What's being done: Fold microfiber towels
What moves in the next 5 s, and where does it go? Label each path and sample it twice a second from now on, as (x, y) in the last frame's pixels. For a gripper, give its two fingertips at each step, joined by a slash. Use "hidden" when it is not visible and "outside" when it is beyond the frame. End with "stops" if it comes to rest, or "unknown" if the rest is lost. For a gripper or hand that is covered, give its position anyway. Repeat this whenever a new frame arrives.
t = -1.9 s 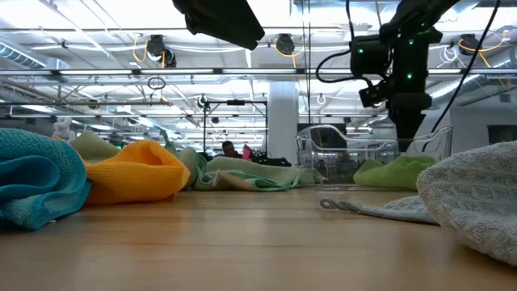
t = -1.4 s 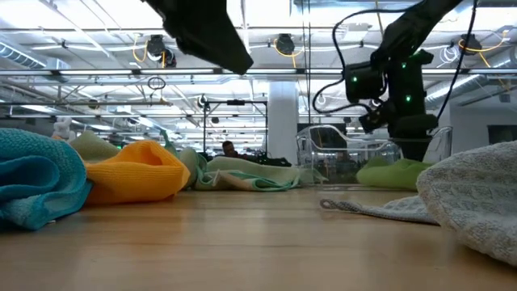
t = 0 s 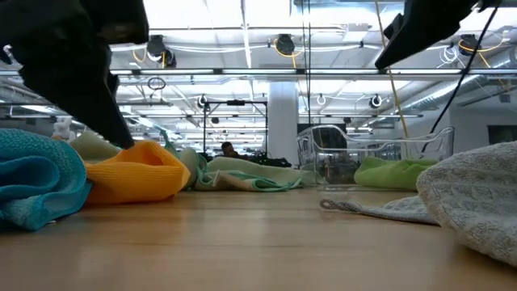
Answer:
teal microfiber towel: (32, 178) (32, 178) (26, 179) (50, 142) (75, 104) (102, 106) (115, 119) (132, 132) (156, 150) (166, 166) (166, 165)
orange microfiber towel: (129, 172) (129, 172) (125, 172) (119, 175) (114, 178) (111, 179) (111, 179) (111, 179) hidden hidden hidden
robot's left gripper: (130, 146)/(126, 146) (102, 156)/(97, 157) (34, 150)/outside outside outside (178, 5)/(178, 4) (192, 1)/outside (185, 42)/(185, 40) (182, 74)/(182, 74) (207, 59)/(207, 58) (199, 52)/(199, 52)
robot's right gripper: (378, 66)/(378, 66) (384, 85)/(384, 85) (378, 93)/(378, 93) (369, 72)/(369, 72) (335, 48)/(335, 49) (239, 10)/(242, 26) (211, 42)/(213, 46) (250, 54)/(250, 54) (312, 79)/(307, 79) (330, 116)/(319, 120) (261, 69)/(265, 87)

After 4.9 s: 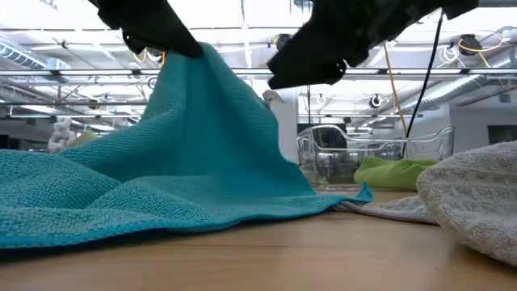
teal microfiber towel: (166, 166) (166, 163) (166, 160) (171, 164) (177, 181) (182, 185) (183, 188) (189, 188) (193, 190) stops
robot's left gripper: (200, 56)/(201, 55) (198, 49)/(198, 49) (204, 39)/(204, 38) (207, 64)/(207, 64) (211, 71)/(210, 63) (132, 161)/(124, 163) (108, 163)/(103, 163) (99, 190)/(99, 193) (114, 160)/(116, 161) (95, 152)/(96, 145) (92, 181)/(105, 167)
robot's right gripper: (267, 72)/(270, 87) (253, 66)/(255, 89) (248, 62)/(240, 90) (253, 62)/(252, 63) (329, 78)/(329, 78) (351, 90)/(351, 90) (365, 107)/(365, 107) (373, 88)/(373, 88) (389, 90)/(389, 90) stops

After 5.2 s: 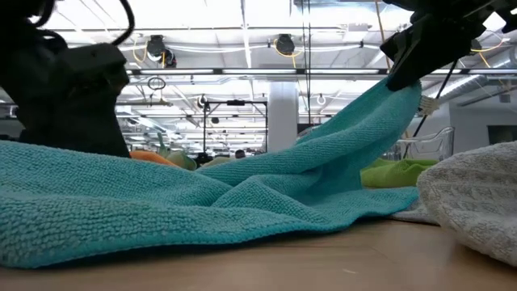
teal microfiber towel: (194, 191) (202, 188) (202, 170) (210, 174) (214, 182) (210, 186) (206, 190) stops
orange microfiber towel: (109, 182) (109, 182) hidden (97, 180) stops
robot's left gripper: (110, 182)/(127, 169) (138, 167)/(139, 166) (145, 98)/(145, 98) (114, 119)/(114, 119) (113, 146)/(111, 147) (114, 135)/(113, 135) (63, 145)/(62, 145) (64, 141)/(63, 141) (66, 141)/(57, 139) (70, 132)/(64, 130) (85, 126)/(81, 123)
robot's right gripper: (387, 88)/(387, 88) (376, 82)/(376, 82) (343, 90)/(343, 90) (348, 106)/(348, 106) (354, 110)/(354, 110) (368, 139)/(368, 139) (391, 153)/(390, 153) (403, 157)/(393, 160) (432, 161)/(420, 164) (431, 167)/(430, 168) (433, 169)/(432, 170)

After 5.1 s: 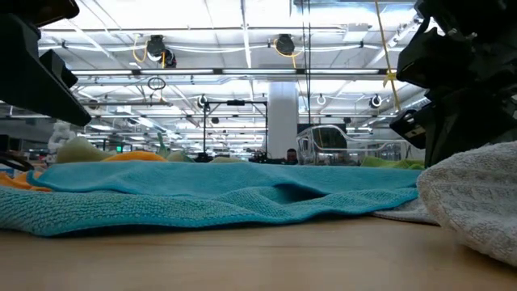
teal microfiber towel: (206, 194) (206, 194) (197, 180) (188, 162) (194, 149) (193, 127) (192, 137) (198, 160) (194, 163) (183, 165) (172, 174)
robot's left gripper: (85, 122)/(79, 120) (70, 156)/(33, 165) (67, 185)/(63, 187) (122, 31)/(121, 31) (114, 59)/(113, 59) (127, 13)/(127, 12) outside (105, 51)/(105, 51) (103, 44)/(103, 44) (87, 33)/(87, 32) (44, 70)/(43, 69)
robot's right gripper: (432, 168)/(431, 169) (432, 168)/(431, 168) (418, 167)/(417, 167) (372, 95)/(372, 95) (373, 97)/(372, 97) (364, 71)/(363, 71) outside (357, 90)/(357, 90) (349, 85)/(349, 85) (331, 93)/(331, 93) (344, 127)/(344, 127)

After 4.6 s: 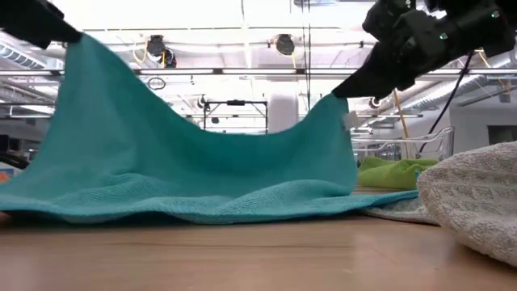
teal microfiber towel: (182, 166) (170, 176) (162, 175) (158, 174) (168, 185) (174, 192) (174, 192) (174, 192) (175, 192) (177, 192) (181, 193)
robot's left gripper: (79, 37)/(78, 36) (38, 73)/(37, 72) (10, 66)/(8, 65) outside outside outside outside outside outside outside outside
robot's right gripper: (333, 95)/(333, 95) (348, 133)/(348, 133) (364, 130)/(364, 130) (368, 146)/(368, 146) (387, 180)/(385, 182) (399, 164)/(387, 175) (431, 184)/(419, 187) (427, 195)/(402, 187) (404, 193)/(403, 192) (399, 152)/(399, 152) (420, 160)/(412, 162)

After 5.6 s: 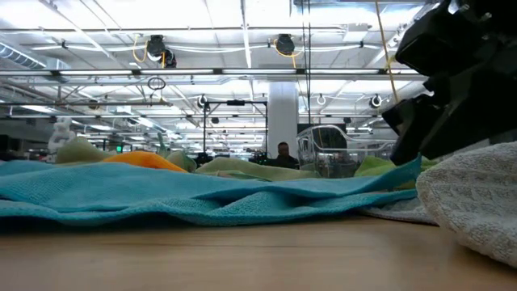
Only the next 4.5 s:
robot's left gripper: outside (45, 129)/(26, 119) (13, 156)/outside outside outside (17, 112)/(5, 107) (3, 137)/outside outside outside (53, 107)/(46, 104)
robot's right gripper: (419, 156)/(395, 162) (376, 131)/(362, 138) (380, 140)/(366, 146) (380, 141)/(365, 145) (374, 139)/(361, 143) (373, 139)/(360, 143) (373, 139)/(360, 143) (362, 117)/(351, 127) (351, 98)/(342, 109) (343, 184)/(339, 188)

